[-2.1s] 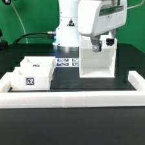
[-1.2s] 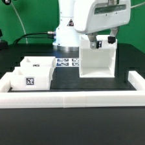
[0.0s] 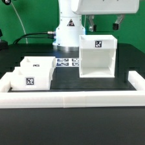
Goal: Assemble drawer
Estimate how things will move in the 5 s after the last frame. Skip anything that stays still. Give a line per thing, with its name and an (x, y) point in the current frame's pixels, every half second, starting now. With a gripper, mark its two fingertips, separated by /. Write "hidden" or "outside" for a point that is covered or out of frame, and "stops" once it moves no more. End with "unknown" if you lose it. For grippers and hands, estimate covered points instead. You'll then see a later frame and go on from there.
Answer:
white drawer housing box: (98, 56) (98, 56) (98, 56) (98, 56) (97, 56) (97, 56) (97, 57) (98, 61) (100, 65) (98, 66) (95, 65)
gripper: (95, 31)/(114, 30) (100, 32)/(120, 32) (100, 33)/(120, 33) (102, 41)/(123, 41) (109, 42)/(117, 42) (112, 42)/(114, 42) (112, 43)/(113, 43) (117, 49)/(118, 49) (118, 52)/(119, 52) (120, 52)/(121, 52) (114, 51)/(116, 51)

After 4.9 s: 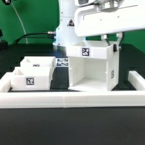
white drawer housing box: (94, 65) (100, 64) (108, 64) (114, 65) (118, 69) (122, 71) stops
gripper: (113, 51)/(114, 51) (117, 50)/(118, 50) (118, 50)/(119, 50) (120, 52)/(121, 52) (130, 57)/(131, 57) (132, 60)/(133, 60) (130, 59)/(137, 59) (128, 57)/(140, 57) (113, 40)/(132, 35) (104, 43)/(130, 38) (84, 42)/(112, 36)

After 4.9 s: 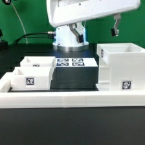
gripper: (85, 42)/(113, 36) (82, 43)/(110, 37) (55, 50)/(80, 48) (52, 53)/(77, 50) (41, 61)/(65, 60) (35, 72)/(58, 72) (37, 76)/(60, 75) (36, 76)/(58, 75) (36, 79)/(58, 78) (41, 79)/(54, 78) (47, 79)/(48, 79)

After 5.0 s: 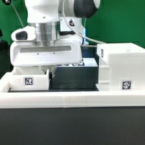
white drawer with knob: (30, 78) (36, 75) (37, 74) (42, 75) (47, 76) (56, 76) (68, 79) (71, 80) (71, 80) (73, 81) (77, 82)
gripper: (47, 79)/(48, 79) (51, 76)/(52, 76) (52, 73)/(53, 73) (53, 73)/(54, 73) (52, 73)/(52, 73) (55, 72)/(55, 72) (61, 73)/(61, 73) (61, 75)/(61, 74) (63, 76)/(63, 76) (64, 77)/(64, 76) (70, 79)/(70, 78)

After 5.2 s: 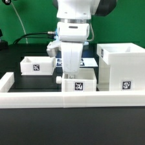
white drawer with knob: (79, 83) (84, 82) (89, 83) (91, 83) (92, 83) (92, 83) (92, 83) (91, 83) (91, 83) (90, 83) (90, 83)
gripper: (70, 79)/(70, 78) (75, 79)/(74, 78) (77, 79)/(77, 78) (79, 79)/(79, 79) (82, 80)/(82, 79) (82, 80)/(82, 79) (81, 80)/(81, 80) (82, 80)/(82, 80) (82, 80)/(82, 80) (81, 80)/(81, 80) (79, 80)/(79, 80)

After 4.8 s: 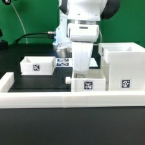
white drawer with knob: (89, 82) (92, 83) (91, 83) (91, 83) (91, 84) (92, 84) (92, 84) (92, 84) (92, 83) (94, 83) (94, 84)
gripper: (80, 80)/(80, 80) (82, 80)/(82, 80) (82, 80)/(82, 80) (82, 80)/(82, 80) (81, 80)/(81, 79) (82, 80)/(82, 79) (81, 80)/(81, 79) (80, 80)/(80, 80) (80, 80)/(80, 80) (84, 80)/(83, 79) (83, 80)/(83, 78)

